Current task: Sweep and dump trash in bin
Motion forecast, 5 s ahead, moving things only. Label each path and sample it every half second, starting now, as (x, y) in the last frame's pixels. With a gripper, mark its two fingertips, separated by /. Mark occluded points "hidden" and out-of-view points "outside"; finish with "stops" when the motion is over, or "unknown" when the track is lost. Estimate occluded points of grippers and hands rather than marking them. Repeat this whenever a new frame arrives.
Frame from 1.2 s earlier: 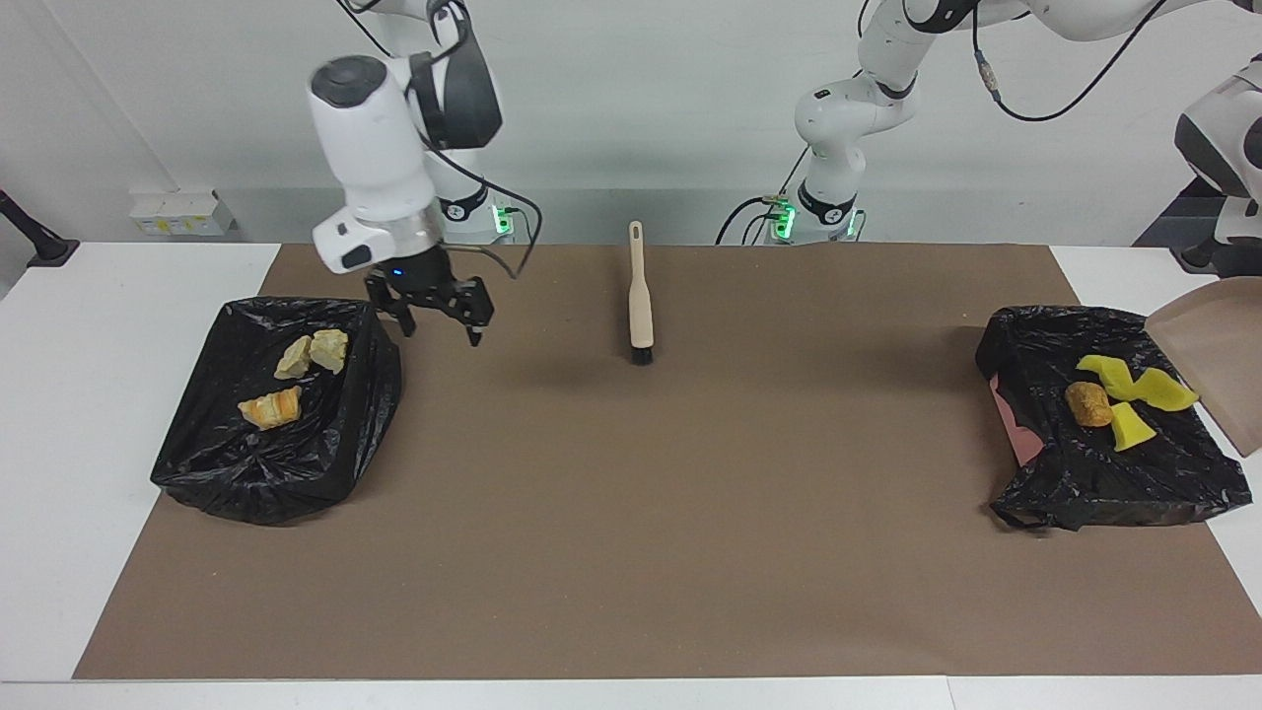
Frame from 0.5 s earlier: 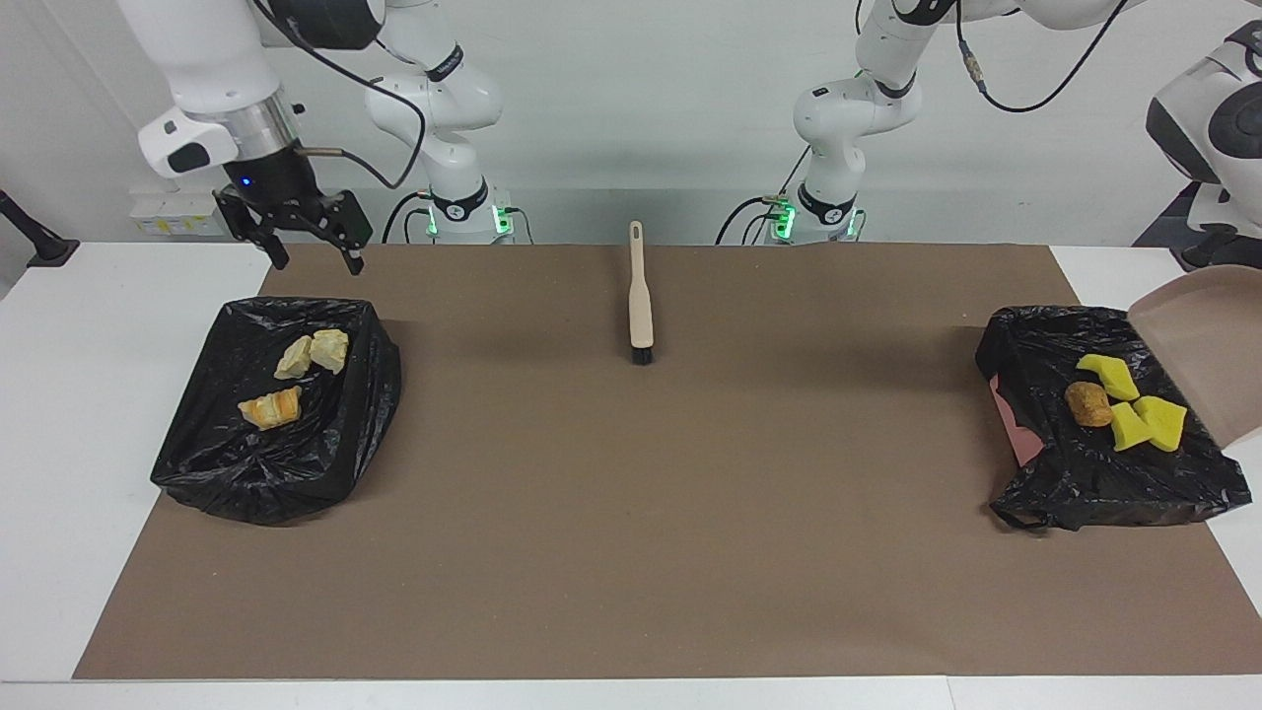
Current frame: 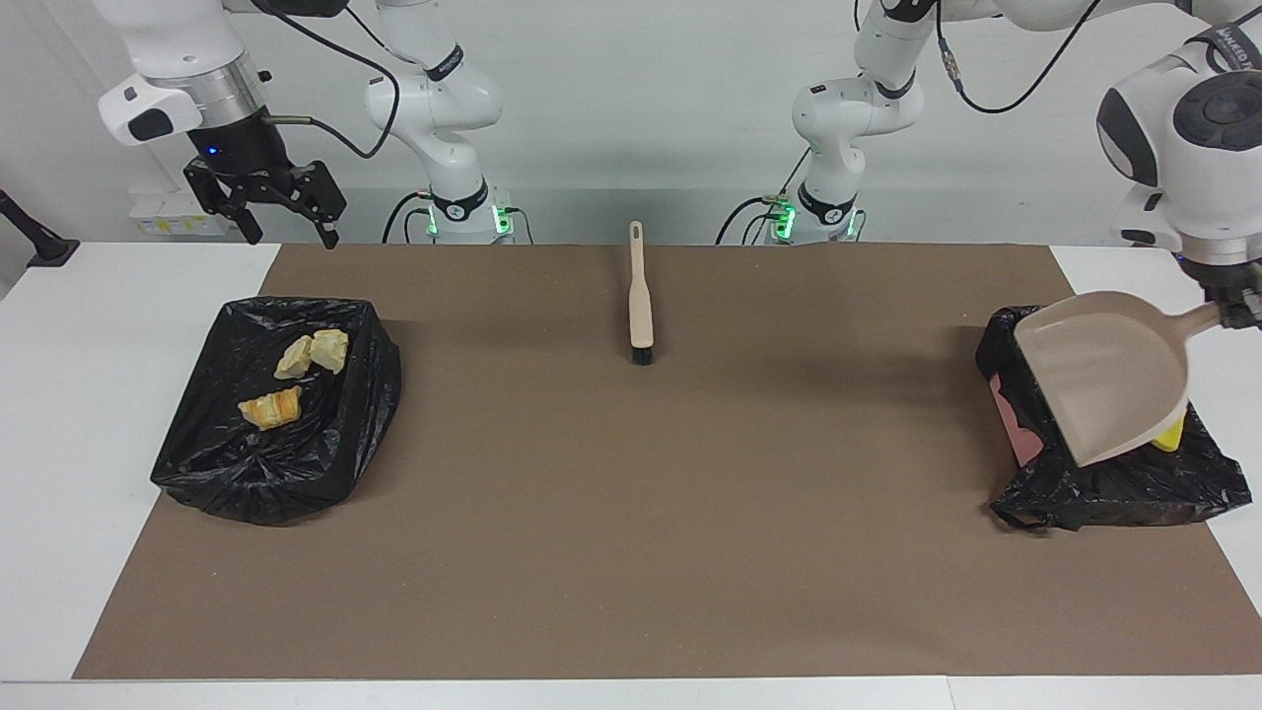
beige dustpan: (1110, 371) (976, 383) (848, 390) (743, 409) (670, 446) (641, 447) stops
robot's left gripper: (1214, 301)/(1229, 320) (1063, 317)/(1077, 334) (915, 313)/(932, 326) (780, 317)/(799, 325) (681, 364)/(699, 369) (635, 370)/(653, 372) (640, 377)/(689, 379) (731, 410)/(789, 410) (871, 428)/(934, 433) (958, 392)/(1024, 398) (972, 320)/(1037, 320)

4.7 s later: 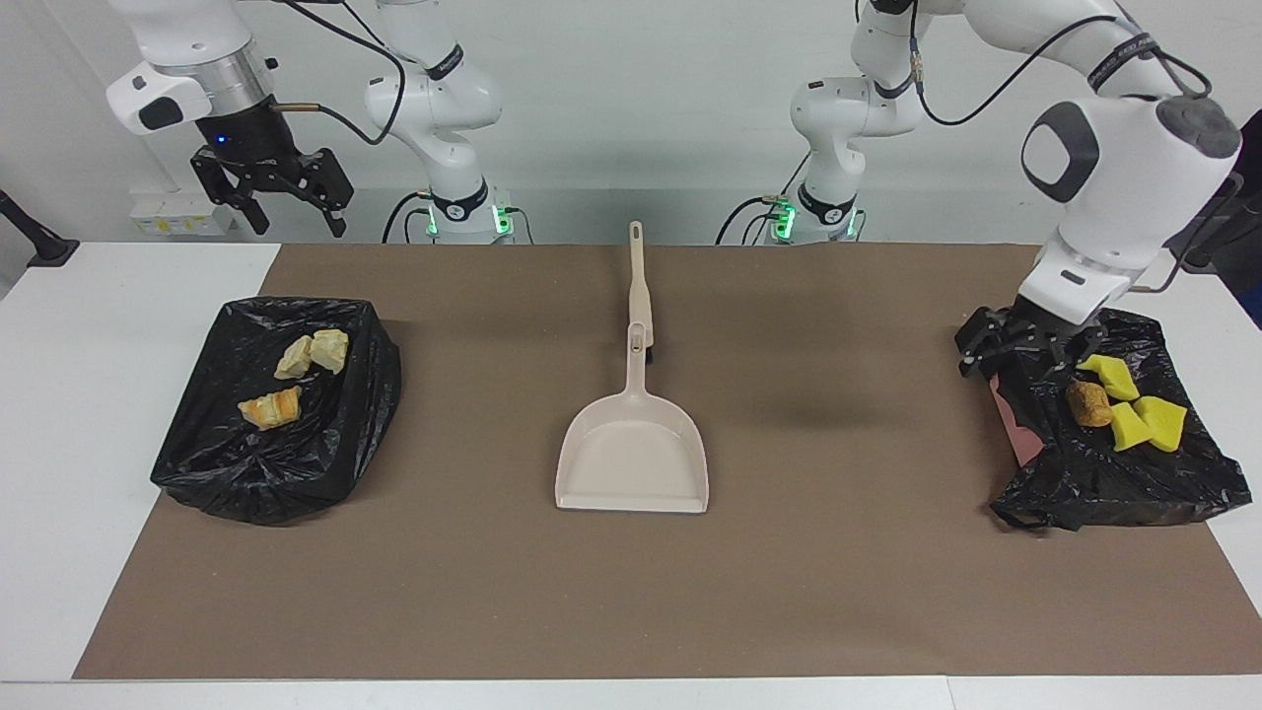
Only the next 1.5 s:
robot's left gripper: (967, 372)/(1034, 376) (973, 300)/(1038, 300) (968, 259)/(1033, 259) (963, 257)/(1028, 258)

